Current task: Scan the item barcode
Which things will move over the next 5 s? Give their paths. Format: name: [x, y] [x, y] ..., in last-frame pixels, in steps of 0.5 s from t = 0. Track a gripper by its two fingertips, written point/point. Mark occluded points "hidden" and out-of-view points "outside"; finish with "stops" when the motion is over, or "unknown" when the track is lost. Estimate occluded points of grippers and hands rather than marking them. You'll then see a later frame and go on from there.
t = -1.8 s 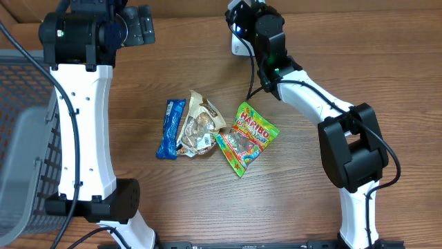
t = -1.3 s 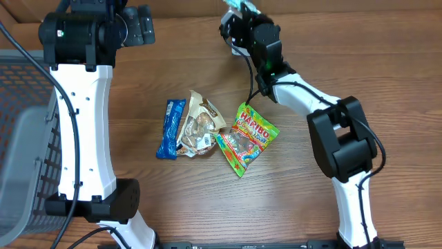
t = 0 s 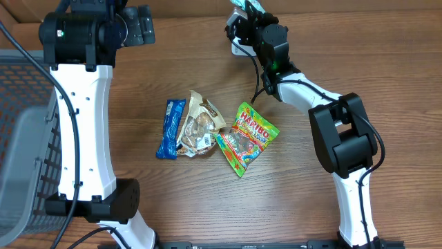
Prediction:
light teal packet: [247, 3] [245, 23] [304, 62] [350, 94] [360, 113] stops
green Haribo candy bag: [247, 138] [247, 138] [247, 138] [247, 138] [247, 138] [247, 138] [247, 138] [247, 138] [241, 139] [237, 138] [239, 129]
robot's right gripper: [247, 6]/[247, 5] [234, 18]/[235, 17] [329, 62]/[330, 62] [382, 103]/[383, 104] [373, 117]/[384, 129] [350, 83]/[373, 97] [293, 88]/[315, 98] [239, 117]/[265, 124] [227, 137]/[250, 149] [233, 143]/[234, 144] [241, 136]/[241, 136]

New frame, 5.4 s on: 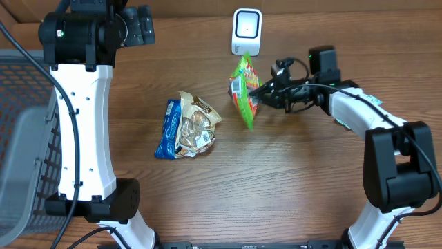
green Haribo candy bag: [244, 89] [256, 59] [266, 55] [276, 68] [286, 64] [282, 32] [272, 30] [270, 42] [269, 48] [269, 51] [269, 73]
robot's right gripper: [250, 95]/[250, 95] [265, 66]/[265, 66] [273, 62]/[273, 62] [264, 77]/[264, 77] [291, 64]/[291, 64] [272, 12]/[272, 12] [280, 14]/[280, 14] [283, 36]/[308, 43] [266, 51]/[285, 62] [270, 59]/[279, 65] [270, 86]/[277, 92]

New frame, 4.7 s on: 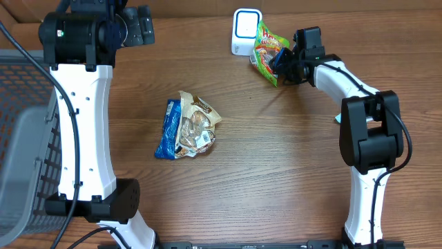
green Haribo candy bag: [269, 53] [269, 76] [271, 66] [271, 34] [251, 7] [246, 4] [257, 2] [253, 6] [253, 5] [241, 15] [308, 29]
robot's right gripper: [271, 66]/[277, 70] [269, 91]/[278, 97] [273, 92]/[273, 92] [278, 30]/[278, 30] [267, 9]/[267, 9] [261, 8]/[261, 8] outside [269, 6]/[269, 6] [269, 6]/[269, 6] [242, 31]/[242, 31] [334, 41]/[334, 41]

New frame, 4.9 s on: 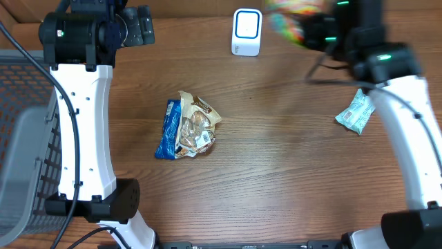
green Haribo candy bag: [296, 17] [358, 80] [350, 80] [345, 80] [345, 80] [345, 80] [345, 80] [345, 80] [345, 80] hidden hidden
beige and clear snack pouch: [195, 127] [195, 127] [195, 127] [195, 127] [195, 127] [195, 127] [202, 123] [217, 114] [233, 105] [241, 78] [249, 51]
robot's right gripper: [302, 25]/[302, 25] [364, 95]/[366, 97] [354, 85]/[371, 100] [301, 61]/[322, 73] [214, 98]/[238, 98] [192, 113]/[215, 110] [193, 110]/[212, 111] [201, 117]/[203, 117] [240, 88]/[240, 88] [265, 38]/[265, 38] [271, 25]/[271, 25]

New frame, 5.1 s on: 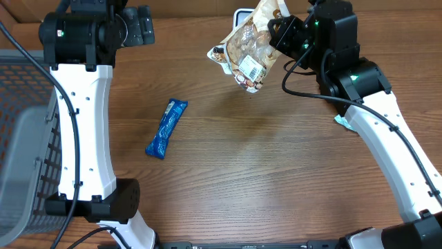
beige and clear snack pouch: [251, 46] [260, 32] [251, 12] [262, 1] [252, 3] [242, 4] [232, 6] [223, 9] [239, 22] [290, 49] [348, 78]
robot's right gripper: [271, 25]/[271, 25] [280, 1]/[280, 1] outside outside outside outside outside [218, 3]/[218, 3] [211, 21]/[211, 21] [277, 20]/[277, 20] [380, 67]/[380, 67]

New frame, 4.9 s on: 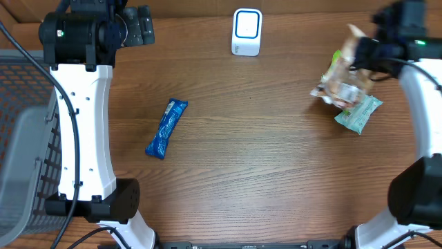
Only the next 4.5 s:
beige and clear snack pouch: [345, 73] [357, 99] [340, 139] [336, 147] stops
blue wrapped snack bar: [166, 129] [166, 129] [166, 129] [166, 129] [166, 129] [166, 129] [167, 129] [167, 129] [168, 129] [196, 111]
robot's right gripper: [365, 59]/[365, 59] [362, 66]/[386, 83] [355, 38]/[366, 55] [259, 46]/[277, 54] [182, 94]/[205, 95] [169, 108]/[188, 106] [183, 117]/[198, 116] [178, 116]/[194, 119] [162, 134]/[179, 137] [198, 113]/[212, 118]

